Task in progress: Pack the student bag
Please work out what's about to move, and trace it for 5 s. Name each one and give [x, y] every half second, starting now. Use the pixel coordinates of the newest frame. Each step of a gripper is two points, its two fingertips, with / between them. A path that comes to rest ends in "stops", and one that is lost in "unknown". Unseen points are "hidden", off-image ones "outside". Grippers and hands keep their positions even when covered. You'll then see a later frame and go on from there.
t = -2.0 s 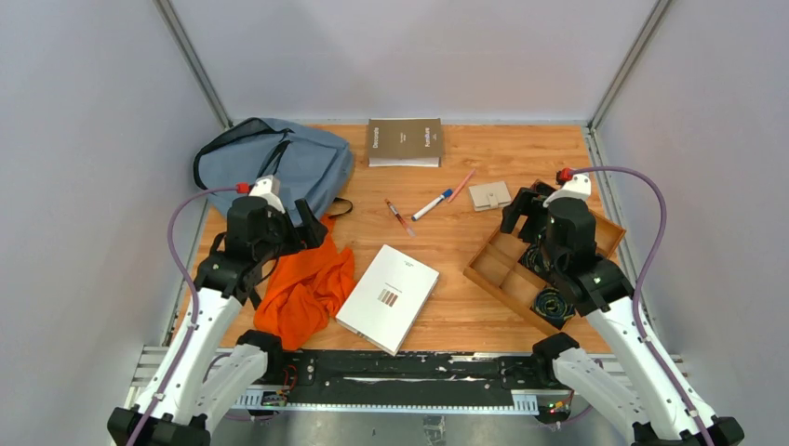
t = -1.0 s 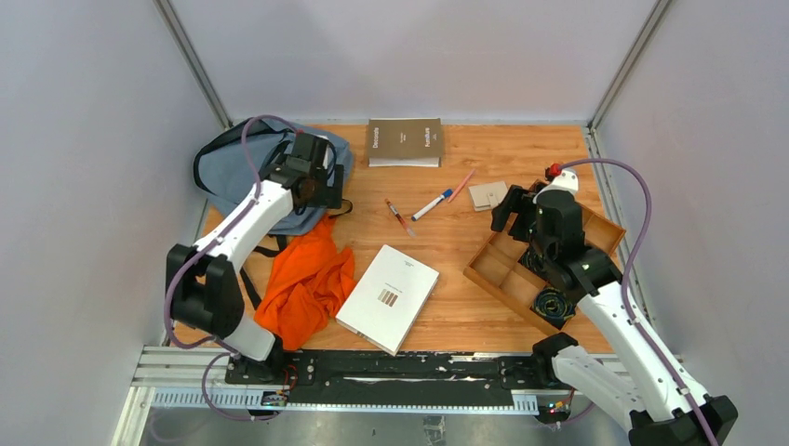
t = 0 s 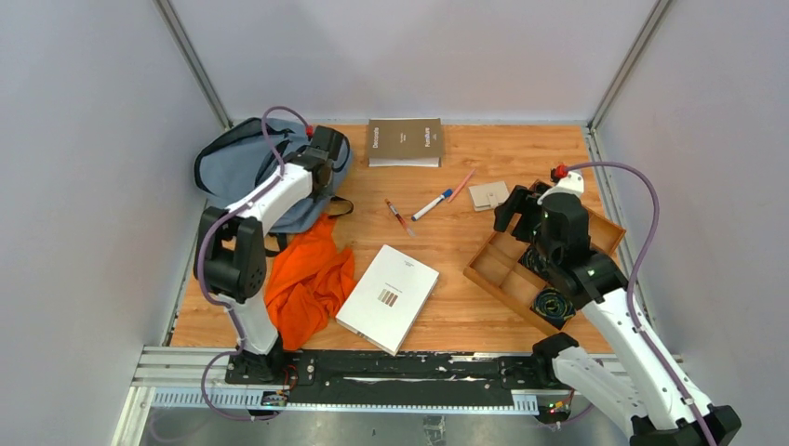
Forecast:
blue-grey backpack: [276, 174] [300, 191] [304, 194] [304, 193] [300, 184] [290, 158] [302, 103] [330, 180] [318, 183] [301, 187] [259, 162]
robot's left gripper: [315, 194]/[315, 194] [305, 171]/[339, 171] [233, 202]/[259, 183] [243, 229]/[264, 203] [248, 237]/[258, 221] [236, 141]/[236, 141] [261, 78]/[262, 78] [291, 108]/[291, 108] [291, 115]/[291, 115] [287, 124]/[287, 125] [261, 79]/[277, 79]
robot's right gripper: [499, 208]/[530, 215] [493, 211]/[523, 217] [492, 217]/[521, 224] [481, 216]/[509, 222] [486, 217]/[514, 222] [485, 219]/[513, 225] [472, 185]/[499, 180] [432, 154]/[456, 132] [409, 179]/[403, 152] [360, 196]/[360, 196] [300, 176]/[300, 176]

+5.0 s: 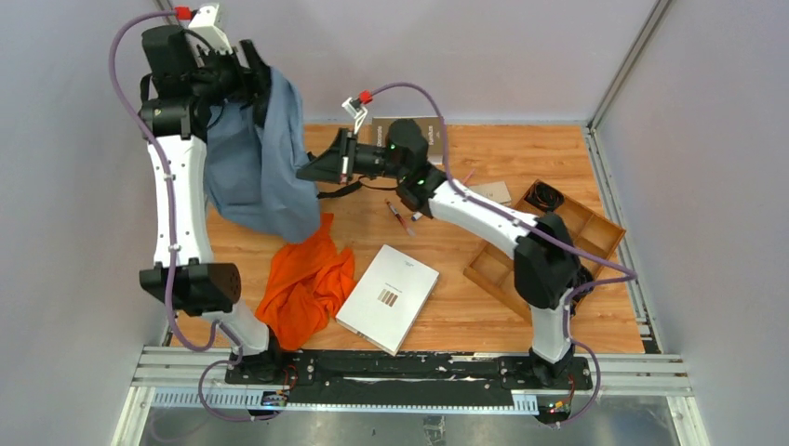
blue-grey backpack: [256, 160] [281, 234] [284, 239] [288, 243] [279, 221] [273, 196] [302, 209] [307, 211] [310, 213] [316, 214] [319, 214]
robot's left gripper: [257, 77]/[282, 77] [273, 143]/[307, 138] [283, 189]/[321, 187] [307, 205]/[308, 205] [288, 135]/[288, 135] [302, 145]/[302, 145] [317, 160]/[318, 160] [326, 162]/[326, 162] [333, 165]/[333, 165] [331, 169]/[332, 169] [334, 173]/[335, 173]
robot's right gripper: [297, 177]/[297, 177] [327, 243]/[327, 243] [334, 250]/[334, 250] [337, 253]/[337, 253] [330, 240]/[330, 240] [337, 213]/[338, 214] [371, 215]/[379, 218] [382, 205]/[400, 208] [351, 210]/[366, 207] [350, 171]/[362, 179] [339, 147]/[348, 163]

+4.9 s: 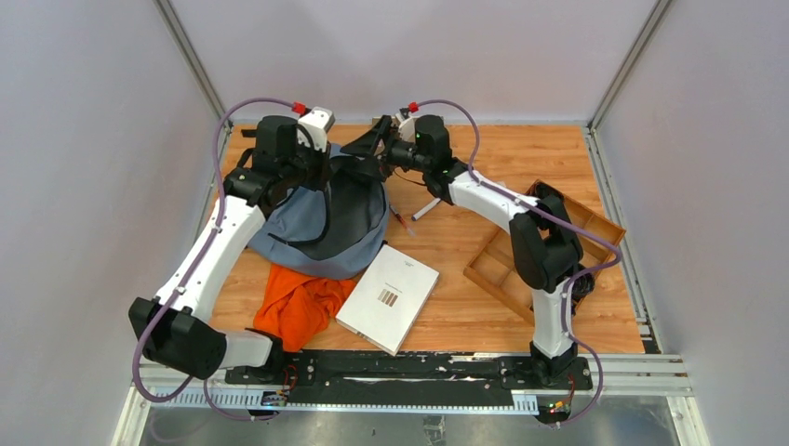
blue-grey backpack: [318, 214] [319, 213] [315, 211] [315, 211] [314, 211] [315, 212] [322, 215] [319, 210] [303, 203] [298, 208] [293, 212]
robot's left gripper: [333, 173]/[334, 173] [313, 171]/[348, 180] [312, 201]/[348, 209] [350, 209]/[383, 219] [372, 205]/[376, 206] [360, 178]/[360, 178] [317, 160]/[317, 160] [294, 148]/[294, 148] [268, 139]/[268, 139] [275, 156]/[313, 151] [329, 200]/[363, 206]
robot's right gripper: [341, 150]/[350, 167] [339, 154]/[339, 154] [363, 170]/[369, 177] [469, 174]/[489, 182] [489, 208]/[511, 216] [478, 215]/[499, 221] [462, 227]/[484, 230] [433, 280]/[454, 286] [424, 275]/[443, 284] [422, 276]/[431, 282] [424, 273]/[424, 273]

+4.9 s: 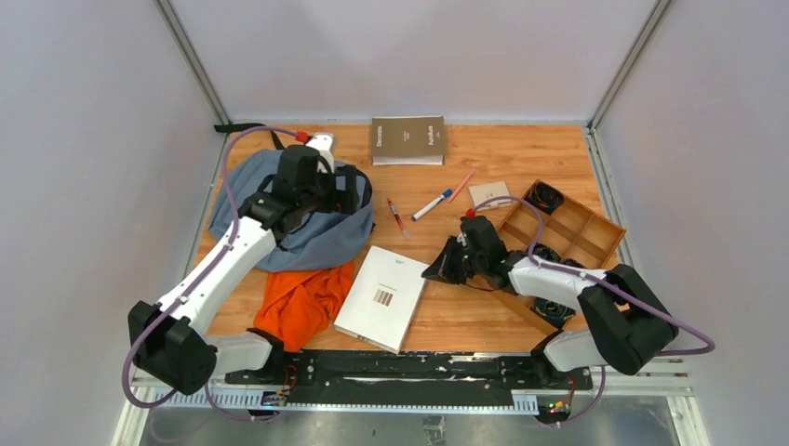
white book: [382, 298] [390, 292] [399, 292] [403, 292] [402, 293] [402, 233] [407, 173] [408, 164] [403, 159] [399, 155] [428, 164]
robot's left gripper: [321, 193]/[357, 196] [330, 223]/[363, 231] [348, 254]/[375, 262] [373, 266]/[391, 270] [382, 268]/[388, 269] [381, 231]/[389, 230] [372, 161]/[380, 157] [374, 156]/[381, 151] [367, 154]/[375, 149] [360, 150]/[367, 145] [322, 159]/[354, 153]
robot's right gripper: [424, 274]/[424, 274] [424, 258]/[424, 258] [432, 257]/[432, 257] [432, 257]/[432, 257] [433, 255]/[433, 255] [446, 229]/[461, 230] [466, 216]/[472, 228] [438, 199]/[434, 207] [422, 186]/[413, 192] [411, 180]/[405, 183] [441, 186]/[437, 190]

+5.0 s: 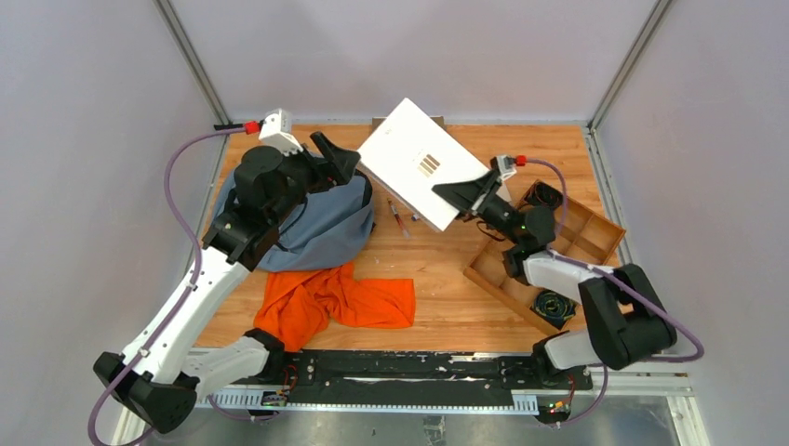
blue-grey backpack: [292, 211] [292, 211] [292, 211] [295, 211] [321, 213] stops
white book: [423, 164] [487, 168] [484, 191] [478, 200] [416, 198] [369, 219] [323, 200] [307, 211] [300, 215] stops
robot's left gripper: [328, 159]/[357, 152] [336, 194]/[368, 196] [341, 198]/[364, 200] [349, 187]/[349, 187] [323, 155]/[323, 155] [322, 159]/[323, 159] [323, 164]/[323, 164] stops
robot's right gripper: [434, 185]/[429, 189] [485, 190]/[494, 192] [484, 216]/[495, 219] [480, 217]/[490, 219] [428, 211]/[435, 214] [379, 228]/[387, 233] [330, 203]/[337, 210] [312, 214]/[320, 221] [300, 217]/[310, 223] [309, 221]/[332, 227] [359, 216]/[388, 214]

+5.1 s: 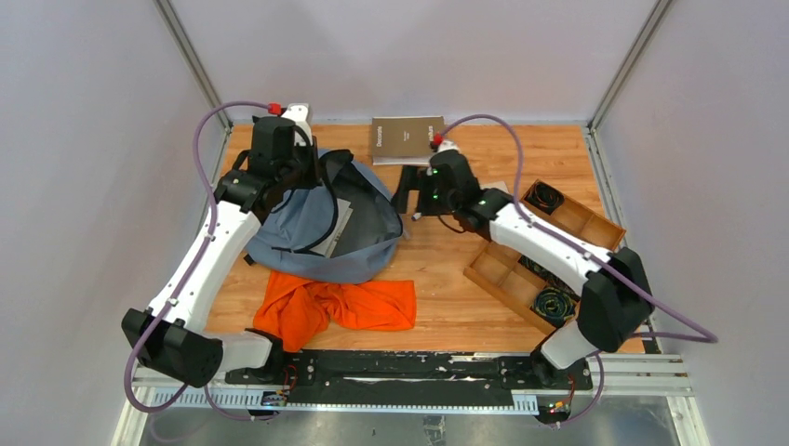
brown book: [408, 140] [408, 140] [408, 140] [408, 140] [408, 140] [406, 139] [403, 138] [405, 139] [427, 145] [450, 159] [445, 198]
robot's left gripper: [321, 170]/[321, 170] [305, 170]/[305, 170] [283, 166]/[283, 166] [284, 165]/[284, 165] [304, 182]/[304, 182] [299, 174]/[299, 174] [302, 176]/[302, 176] [303, 178]/[303, 178] [293, 181]/[323, 177] [325, 177]/[353, 177] [384, 167]/[402, 186]
robot's right gripper: [393, 201]/[425, 202] [433, 199]/[463, 203] [427, 205]/[454, 208] [436, 199]/[465, 200] [435, 169]/[462, 176] [431, 132]/[452, 143] [429, 141]/[441, 149] [439, 146]/[439, 146] [455, 133]/[455, 133] [493, 146]/[493, 146] [477, 203]/[477, 203]

